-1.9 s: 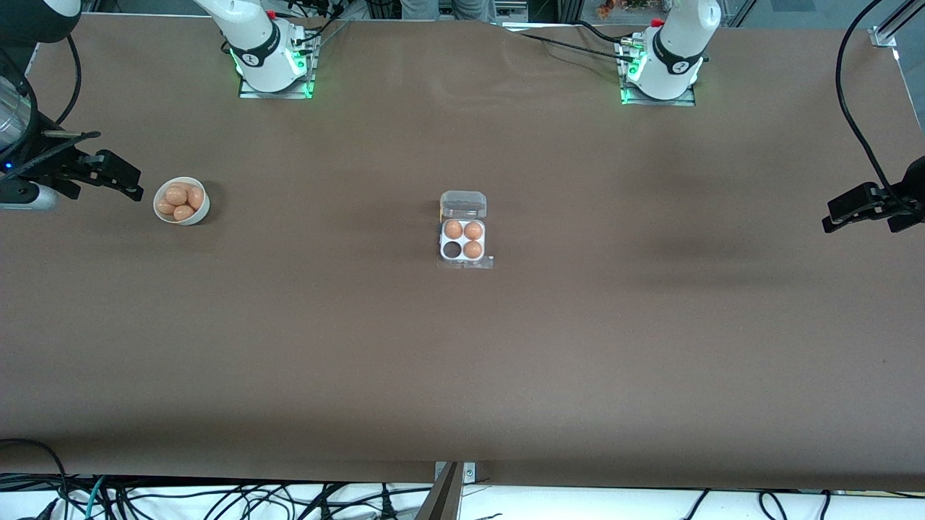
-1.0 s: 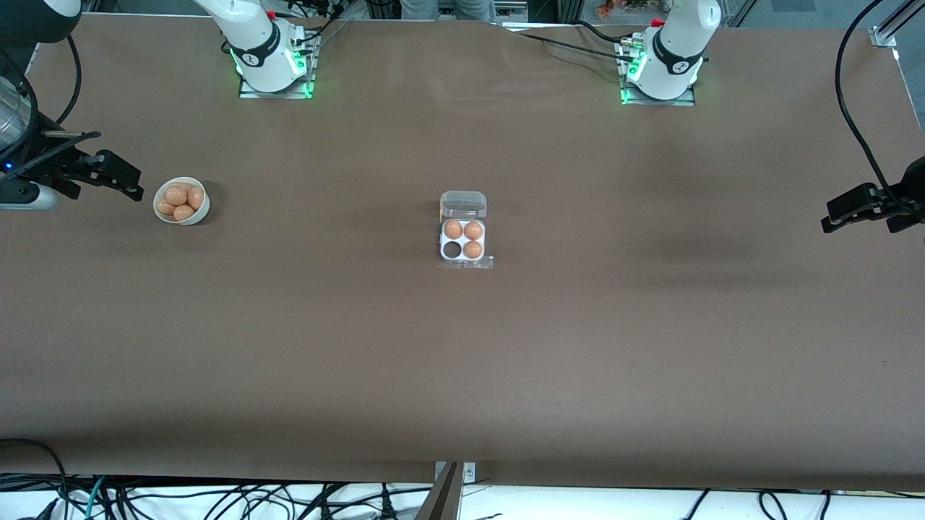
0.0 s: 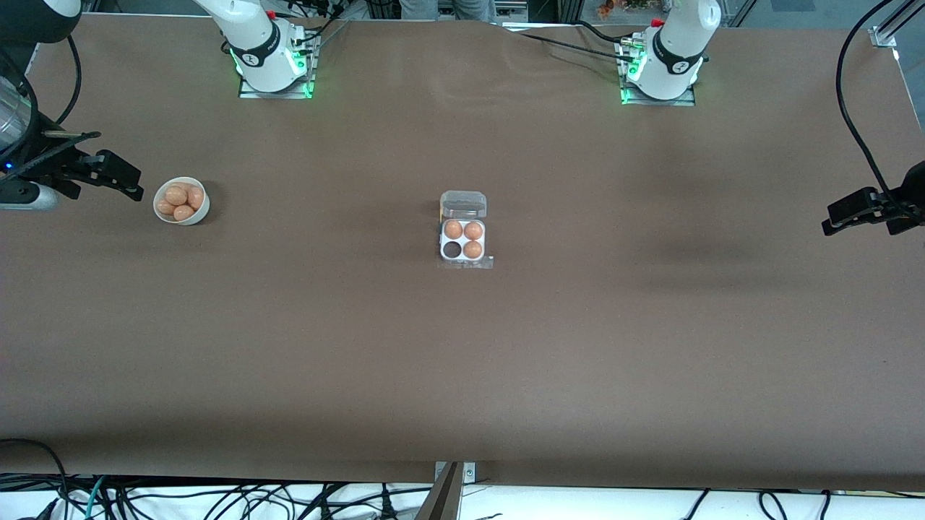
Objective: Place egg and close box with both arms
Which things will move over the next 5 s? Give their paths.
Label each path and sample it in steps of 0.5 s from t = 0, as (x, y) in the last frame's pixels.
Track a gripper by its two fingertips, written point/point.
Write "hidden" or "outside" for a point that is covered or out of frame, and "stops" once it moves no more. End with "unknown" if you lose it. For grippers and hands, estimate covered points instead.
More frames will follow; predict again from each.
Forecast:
robot's right gripper: (81, 194)/(138, 196) (81, 194)/(139, 196) (81, 194)/(139, 196) (88, 198)/(144, 200) (112, 215)/(166, 217) (153, 219)/(200, 218) (155, 199)/(198, 199) (155, 193)/(197, 192) (153, 195)/(195, 193) stops

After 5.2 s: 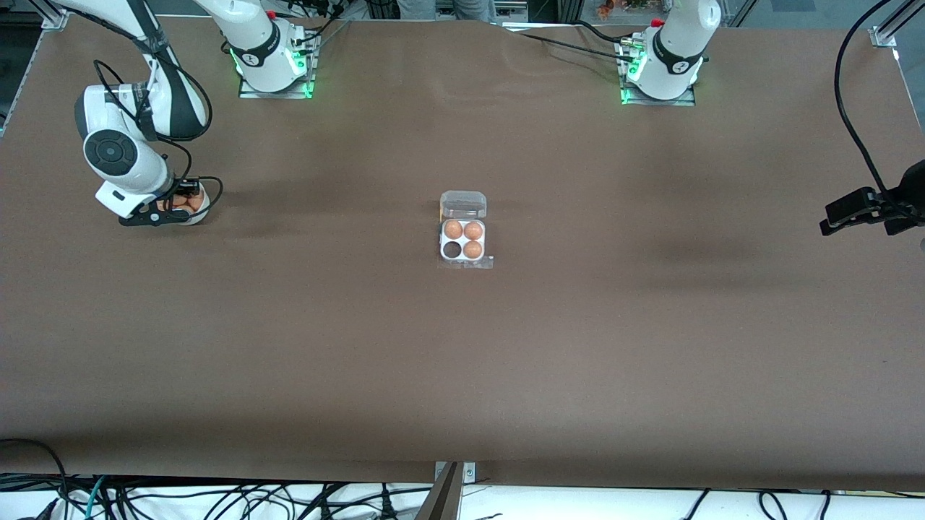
brown egg: (176, 195) (176, 195) (176, 195) (173, 203) (166, 208) hidden hidden hidden hidden (450, 250) (451, 249)
robot's right gripper: (160, 196)/(187, 195) (164, 196)/(186, 195) (164, 196)/(185, 196) (155, 197)/(177, 197) (150, 200)/(172, 200) (190, 211)/(213, 210) (262, 230)/(284, 231) (347, 233)/(368, 238) (402, 243)/(422, 247) (433, 240)/(452, 244) (441, 239)/(460, 243)

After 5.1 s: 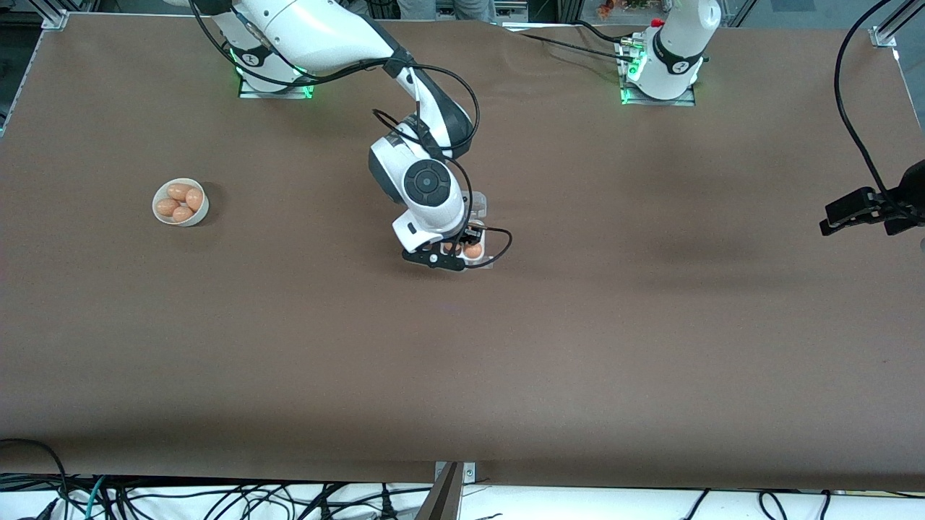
robot's left gripper: (825, 229)/(885, 228) (825, 229)/(885, 228) (825, 229)/(885, 228) (823, 229)/(884, 228) (751, 218)/(809, 222) (607, 178)/(635, 180) (547, 149)/(550, 149) (501, 147)/(503, 148) (476, 157)/(478, 157) (463, 172)/(465, 172) (464, 198)/(466, 198)
robot's right gripper: (443, 239)/(462, 243) (444, 240)/(463, 244) (438, 241)/(474, 249) (430, 252)/(468, 260) (396, 269)/(435, 280) (338, 283)/(377, 296) (243, 260)/(287, 271) (128, 212)/(181, 216) (56, 181)/(115, 188) (51, 184)/(109, 192) (66, 190)/(122, 197)

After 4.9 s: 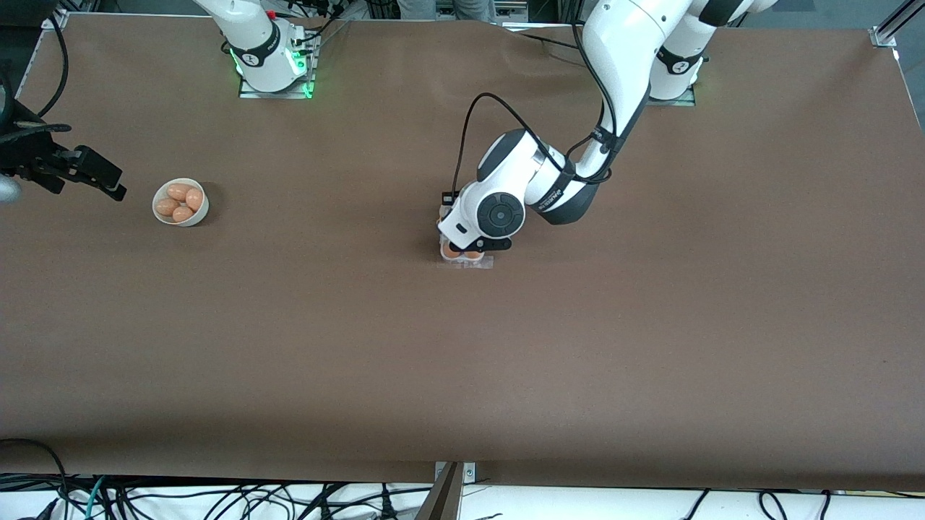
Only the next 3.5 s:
robot's left gripper: (465, 194)/(466, 194) (466, 227)/(474, 227) (536, 241)/(579, 236) (692, 255)/(748, 249) (770, 261)/(830, 256) (831, 252)/(894, 248) (835, 251)/(897, 248) (802, 248)/(859, 248)

